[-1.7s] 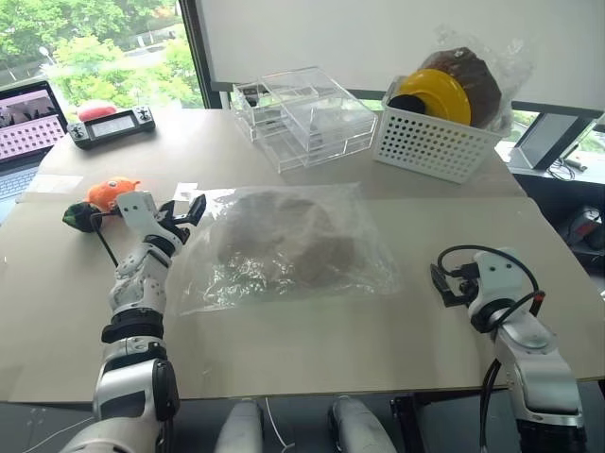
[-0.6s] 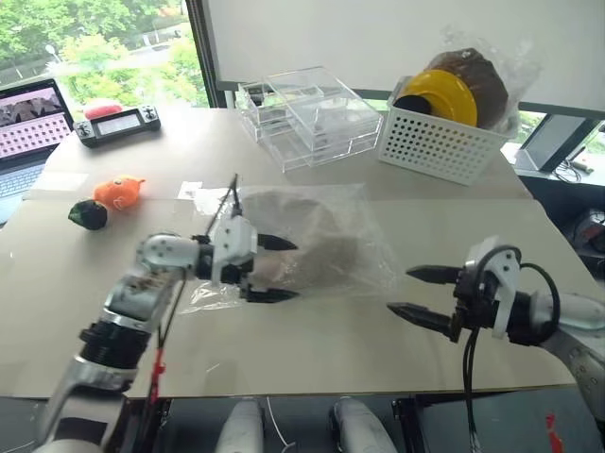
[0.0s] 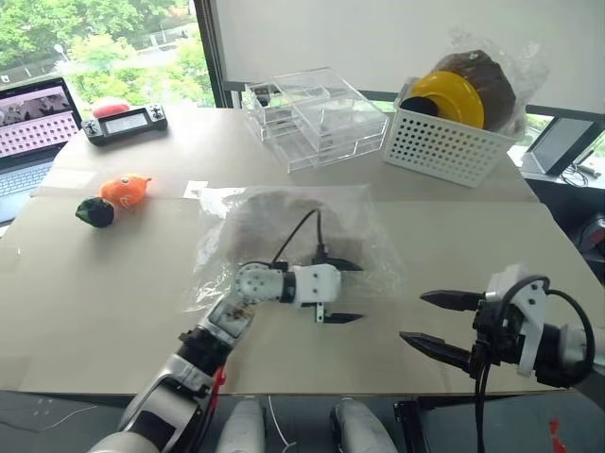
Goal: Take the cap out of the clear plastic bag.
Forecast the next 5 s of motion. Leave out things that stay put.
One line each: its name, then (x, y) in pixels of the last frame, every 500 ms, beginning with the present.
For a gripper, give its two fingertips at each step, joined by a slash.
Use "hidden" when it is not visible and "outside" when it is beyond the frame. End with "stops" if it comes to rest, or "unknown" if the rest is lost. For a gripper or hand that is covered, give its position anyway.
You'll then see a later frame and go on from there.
beige cap: (286, 240) (287, 240) (285, 239) (253, 234) (210, 226) (204, 224) (200, 226) (205, 226) (204, 225) stops
clear plastic bag: (286, 245) (285, 244) (280, 243) (252, 236) (215, 226) (209, 228) (205, 231) (209, 230) (207, 229) stops
left gripper: (363, 270)/(365, 316) (362, 264)/(362, 303) (358, 263)/(356, 289) (310, 275)/(310, 281) (240, 275)/(235, 288) (224, 266)/(226, 299) (208, 269)/(223, 302) (243, 278)/(256, 312) (261, 261)/(282, 293) (253, 254)/(270, 272) (254, 264)/(260, 269)
right gripper: (399, 333)/(420, 296) (396, 331)/(420, 294) (392, 328)/(418, 292) (382, 322)/(406, 287) (372, 316)/(393, 282) (368, 314)/(388, 280) (368, 315)/(388, 283) (364, 313)/(383, 281) stops

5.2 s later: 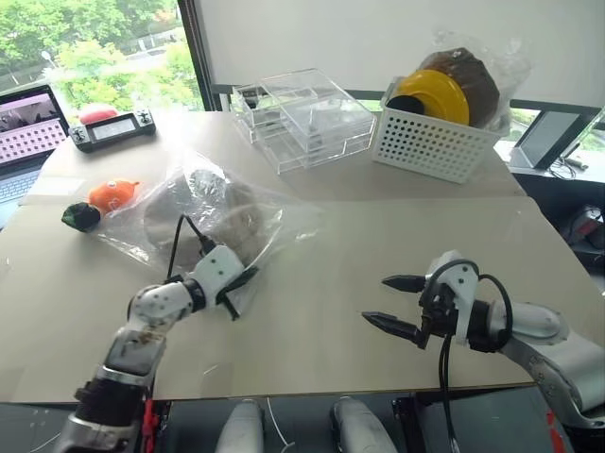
beige cap: (205, 225) (234, 230) (251, 240) (253, 210) (255, 210) (257, 210) (259, 212) (265, 213) (264, 213) (263, 215) (266, 218)
clear plastic bag: (209, 227) (225, 231) (248, 237) (248, 207) (259, 207) (269, 208) (267, 212) (270, 215) (268, 215) (269, 218) (272, 220)
left gripper: (253, 266)/(258, 269) (274, 283)/(281, 290) (268, 280)/(274, 288) (276, 220)/(280, 225) (283, 218)/(286, 223) (289, 216)/(292, 221) (299, 218)/(302, 222) (309, 220)/(311, 223) (315, 219)/(317, 223) stops
right gripper: (361, 313)/(381, 281) (358, 308)/(379, 277) (356, 309)/(378, 279) (322, 264)/(344, 227) (315, 278)/(333, 243) (307, 292)/(321, 258) (298, 275)/(315, 242) (282, 250)/(305, 218) (271, 240)/(293, 211) (276, 249)/(290, 220) (278, 249)/(289, 225)

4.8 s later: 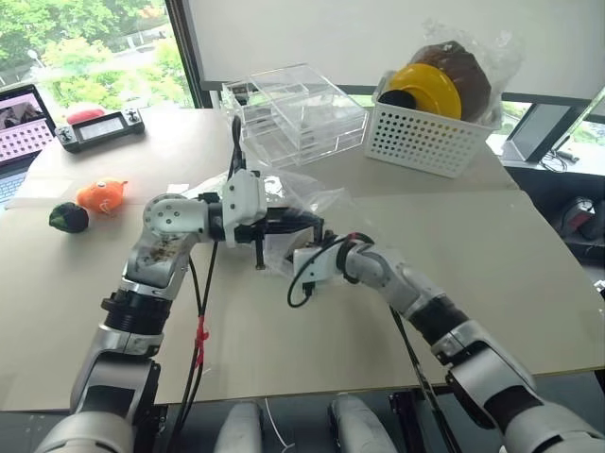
beige cap: (263, 217) (270, 220) (278, 222) (287, 226) (306, 231) (314, 233) (322, 234) (329, 235) (331, 236) (333, 243) (339, 235)
clear plastic bag: (271, 220) (272, 221) (273, 223) (277, 225) (290, 230) (298, 230) (306, 230) (314, 231) (318, 233) (318, 238) (319, 248)
left gripper: (319, 219)/(320, 224) (319, 222)/(320, 227) (320, 225)/(321, 230) (321, 227)/(322, 232) (325, 225)/(326, 229) (324, 226)/(325, 231) (324, 228)/(324, 233) (323, 228)/(322, 234) (320, 226)/(318, 234) (317, 239)/(315, 246) (316, 248)/(314, 255)
right gripper: (275, 251)/(286, 225) (283, 245)/(292, 226) (291, 240)/(297, 227) (305, 236)/(309, 230) (346, 236)/(349, 231) (355, 248)/(358, 242) (365, 259)/(368, 254) (365, 265)/(368, 259) (364, 255)/(367, 249) (372, 258)/(376, 252) (383, 261)/(388, 254)

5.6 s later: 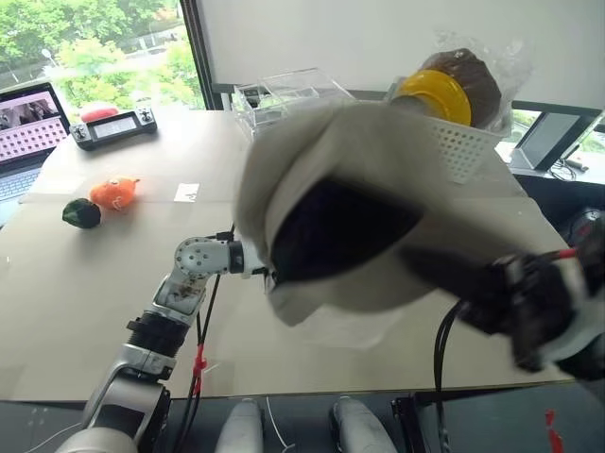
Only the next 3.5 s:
beige cap: (350, 210) (392, 135) (361, 198) (350, 229) (347, 230) stops
clear plastic bag: (322, 261) (301, 249) (280, 258) (274, 266) (268, 266) stops
left gripper: (315, 249)/(312, 257) (288, 246)/(283, 252) (261, 259)/(257, 264) (254, 256)/(249, 279) (251, 238)/(247, 272) (239, 207)/(239, 224) (202, 169)/(233, 173) (76, 176)/(121, 168)
right gripper: (398, 257)/(403, 248) (430, 182)/(436, 176) (391, 225)/(395, 219) (373, 271)/(385, 248) (368, 286)/(388, 254) (381, 244)/(406, 226) (400, 215)/(440, 208) (460, 226)/(513, 211)

